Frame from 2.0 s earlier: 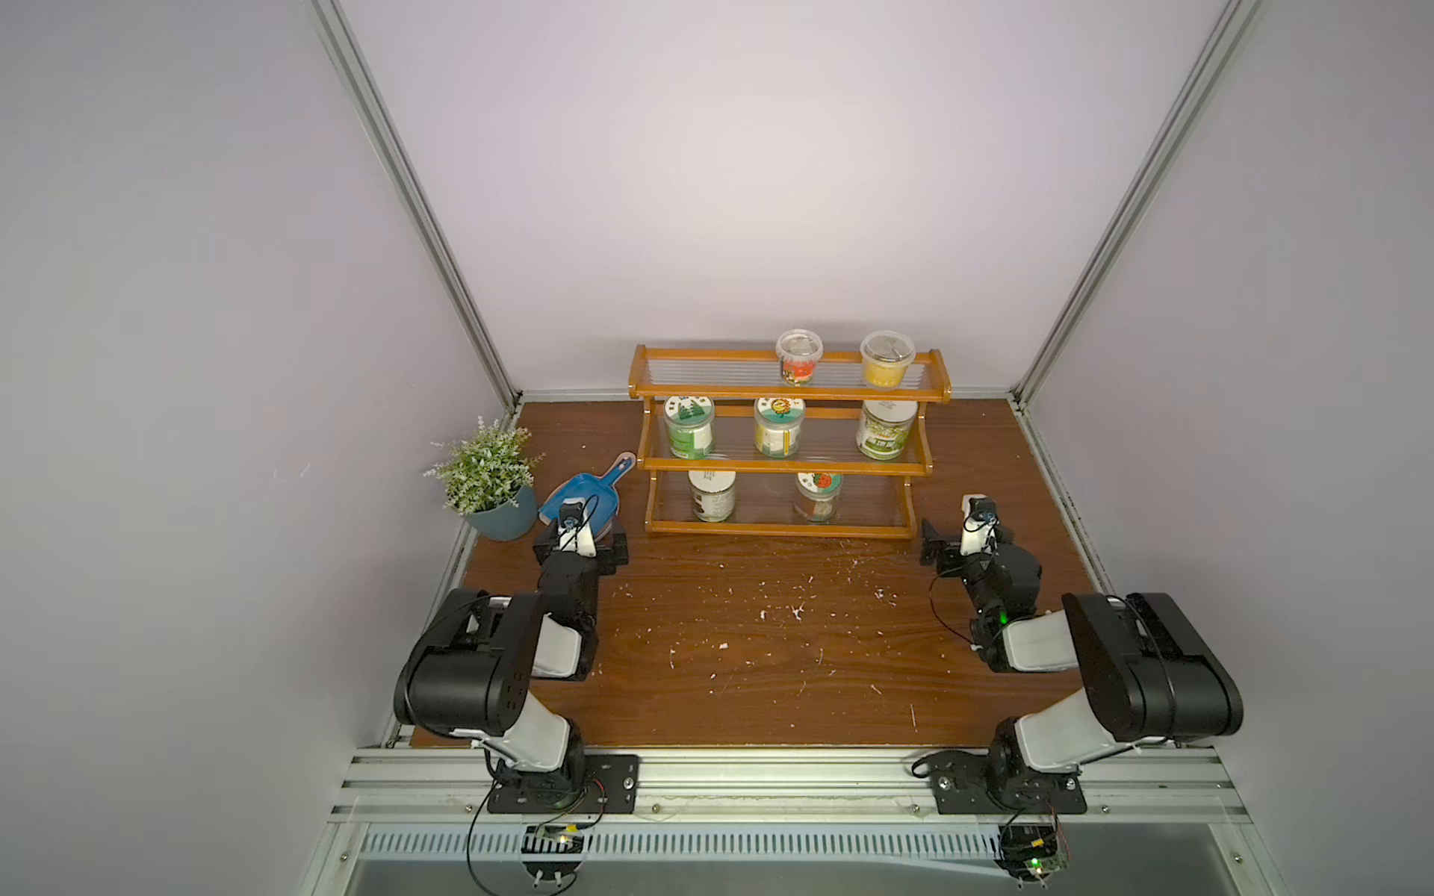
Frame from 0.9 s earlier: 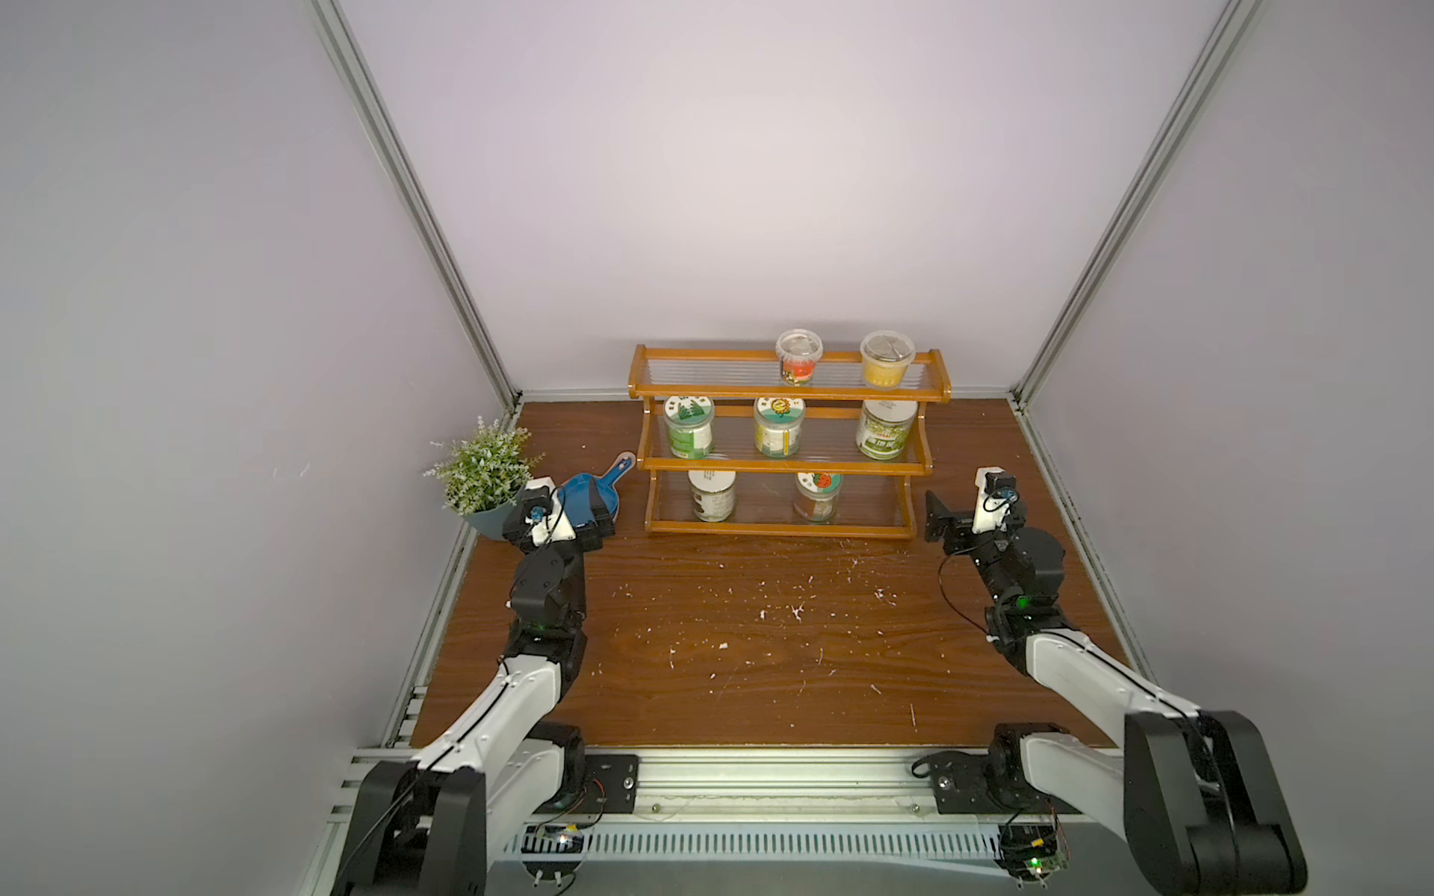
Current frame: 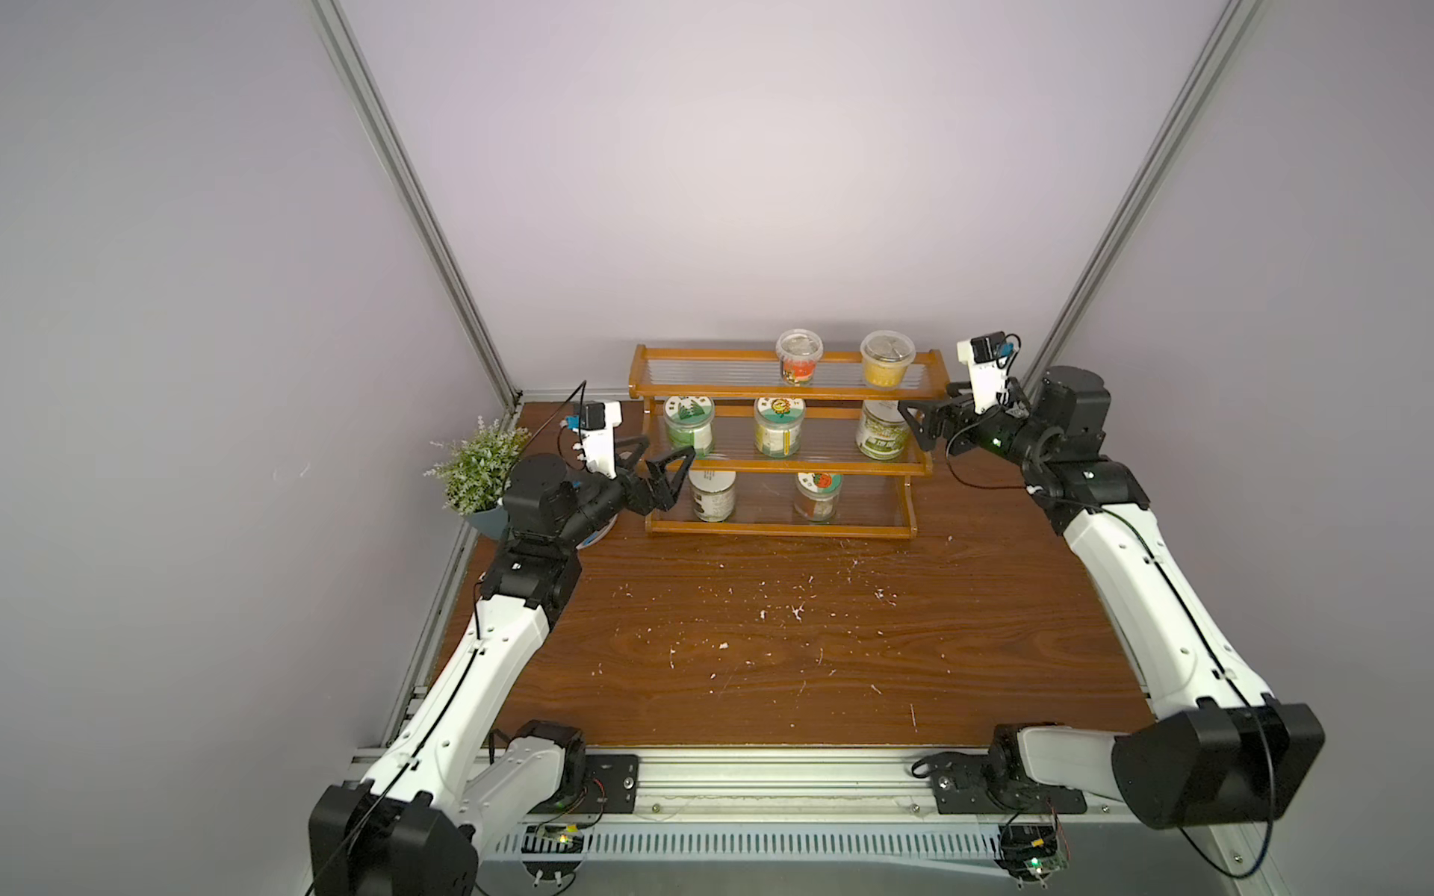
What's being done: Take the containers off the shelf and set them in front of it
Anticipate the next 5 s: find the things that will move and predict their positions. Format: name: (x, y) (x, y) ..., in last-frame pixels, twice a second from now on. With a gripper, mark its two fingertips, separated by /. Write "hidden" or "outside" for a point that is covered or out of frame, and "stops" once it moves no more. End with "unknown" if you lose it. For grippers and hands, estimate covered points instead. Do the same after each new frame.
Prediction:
clear tub with yellow label: (887, 358) (887, 358) (887, 358) (889, 357) (901, 360) (898, 425) (862, 546) (853, 569) stops
robot's right gripper: (901, 403)/(947, 387) (877, 369)/(920, 353) (861, 356)/(905, 337) (864, 358)/(903, 343) (875, 362)/(915, 344) (869, 437)/(908, 409) (837, 559)/(868, 532) (832, 576)/(865, 554) (828, 581)/(863, 560) (824, 586)/(865, 561) (841, 583)/(885, 562)

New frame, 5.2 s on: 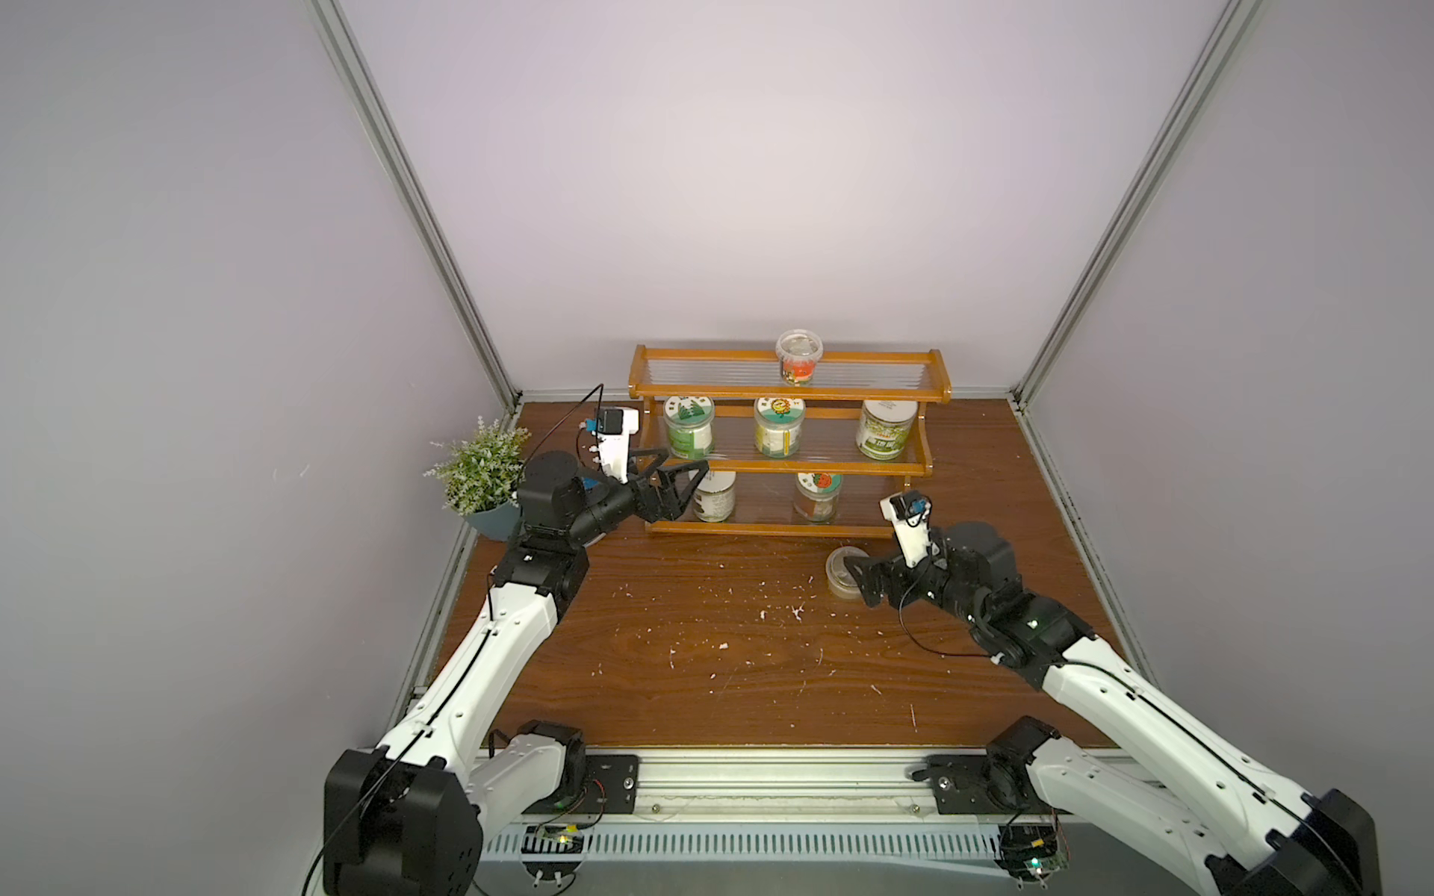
clear tub with red label: (798, 354) (798, 354) (798, 354) (799, 353) (804, 351) (810, 393) (810, 488) (795, 571) (786, 574) stops
robot's right gripper: (845, 560)/(891, 537) (804, 400)/(851, 372) (776, 357)/(820, 331) (772, 353)/(809, 332) (776, 352)/(808, 334) (801, 356)/(834, 334) (787, 502)/(814, 471) (776, 581)/(801, 553) (767, 582)/(792, 555) stops

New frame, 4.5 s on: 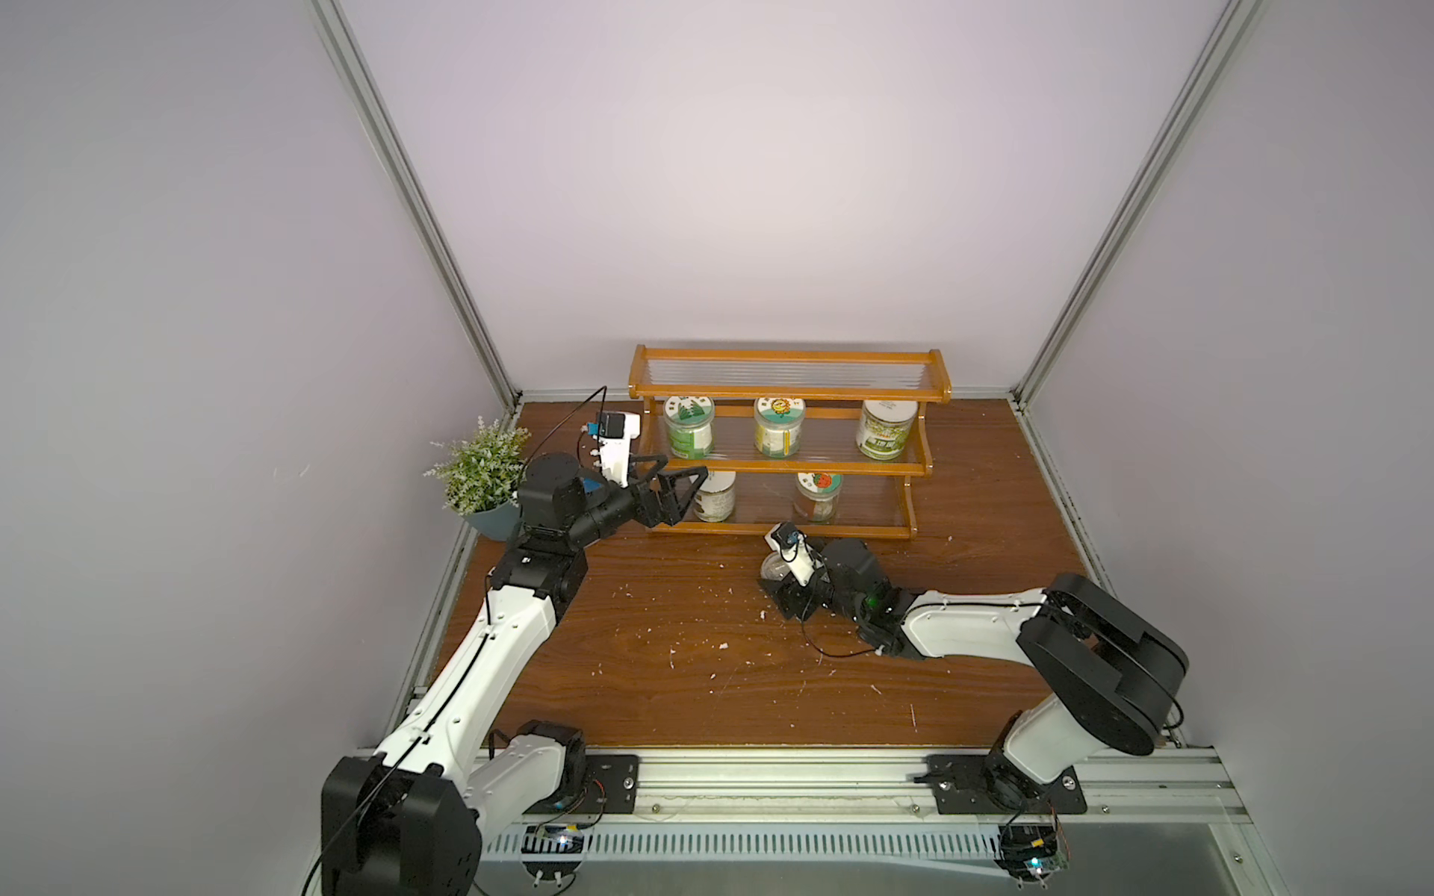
jar with green leaf lid: (690, 428) (690, 428) (690, 428) (690, 428) (691, 428) (693, 428) (693, 428) (690, 428) (686, 439) (699, 496) (724, 562)
robot's left gripper: (671, 460)/(706, 472) (671, 463)/(706, 475) (664, 463)/(707, 475) (665, 460)/(713, 468) (665, 429)/(715, 435) (669, 420)/(717, 426) (671, 418)/(713, 424) (670, 411)/(711, 419) (664, 438)/(705, 445) (682, 485)/(721, 498) (712, 563)/(748, 580)
robot's right gripper: (760, 581)/(787, 552) (760, 581)/(793, 546) (780, 556)/(817, 515) (825, 553)/(859, 513) (837, 552)/(872, 512) stops

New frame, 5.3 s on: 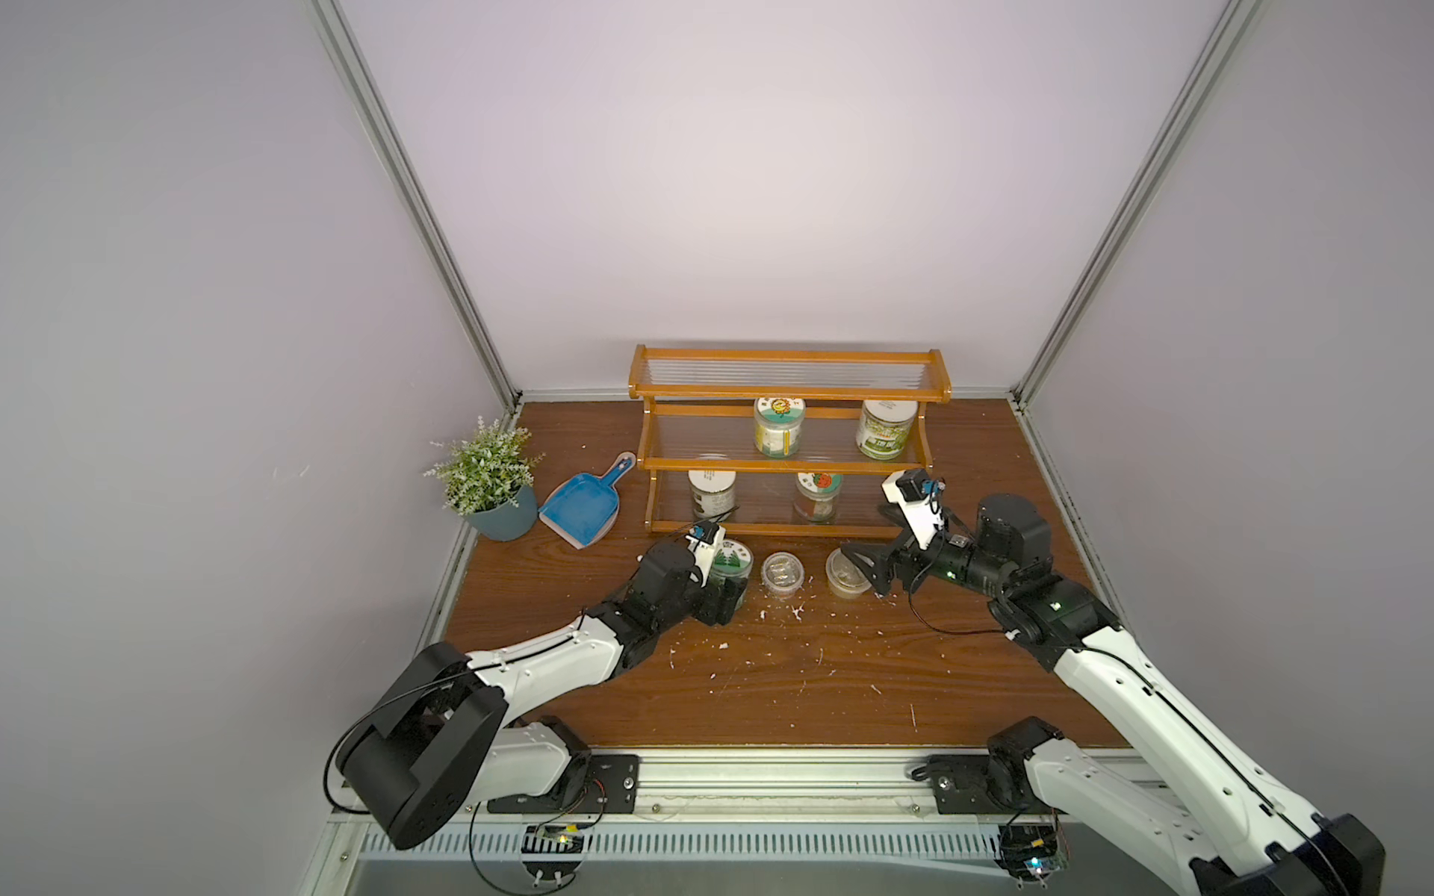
robot's left gripper: (709, 564)/(746, 581) (699, 558)/(741, 575) (692, 561)/(737, 578) (689, 545)/(738, 561) (695, 488)/(743, 504) (722, 457)/(766, 476) (742, 432)/(784, 452) (752, 415)/(794, 434) (762, 402)/(803, 421) stops

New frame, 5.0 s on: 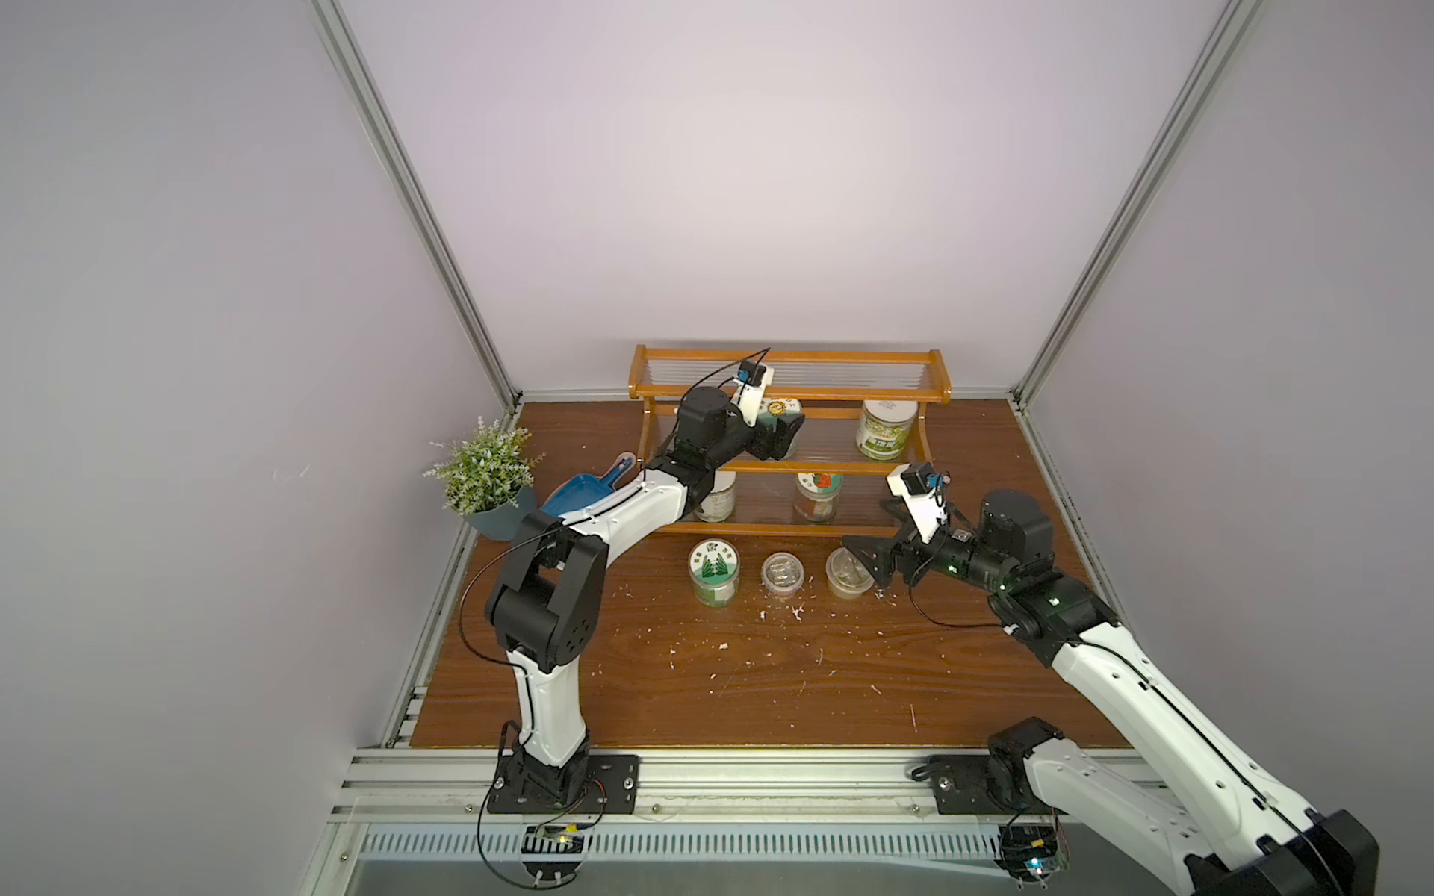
jar with sunflower lid: (775, 426) (762, 432) (753, 446) (728, 514) (714, 591) (711, 634) stops
robot's left gripper: (765, 398)/(801, 417) (752, 406)/(790, 424) (743, 420)/(782, 439) (711, 478)/(753, 501) (709, 569)/(748, 593) (699, 613)/(738, 632) (704, 606)/(743, 627) (692, 604)/(737, 627) (691, 558)/(741, 581) (685, 503)/(734, 518) (692, 496)/(739, 513)
robot's right gripper: (845, 538)/(879, 504) (845, 536)/(879, 502) (843, 537)/(876, 503) (842, 537)/(875, 503) (844, 534)/(878, 502) (844, 533)/(878, 501) (844, 533)/(878, 501) (845, 533)/(879, 501) (847, 533)/(882, 505) (892, 499)/(940, 487) (880, 434)/(930, 425)

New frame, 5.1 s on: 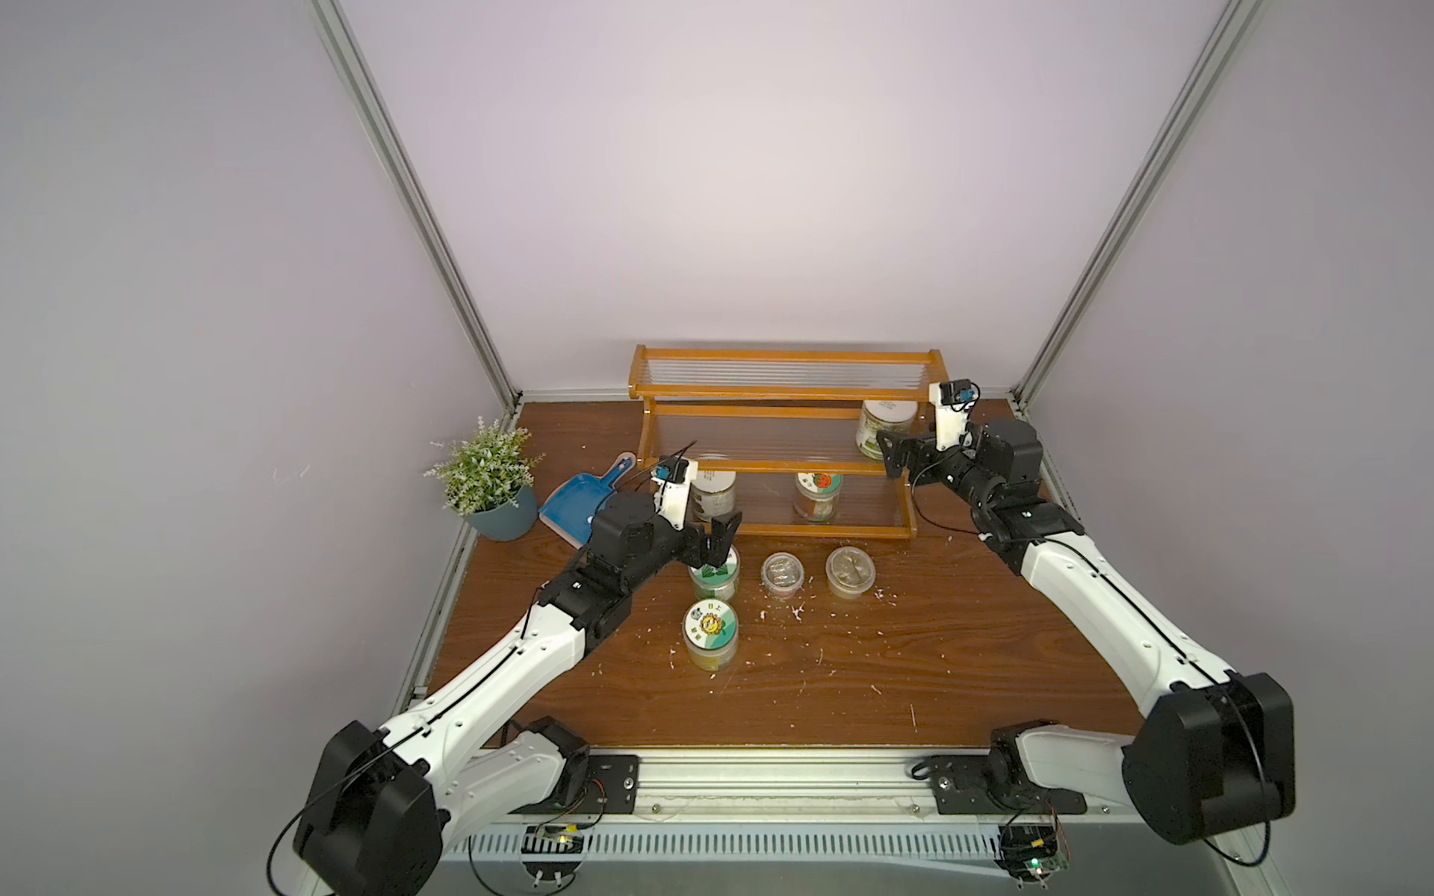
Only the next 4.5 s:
large jar with white lid: (885, 428) (885, 428) (885, 427) (885, 425) (885, 423) (883, 428) (878, 457) (847, 551) (810, 610) (788, 625)
robot's right gripper: (878, 433)/(927, 425) (872, 425)/(921, 419) (865, 413)/(913, 407) (863, 409)/(911, 402) (864, 408)/(907, 400) (861, 418)/(904, 406) (856, 459)/(897, 439) (835, 562)/(865, 524) (788, 643)/(809, 599) (775, 642)/(797, 598)

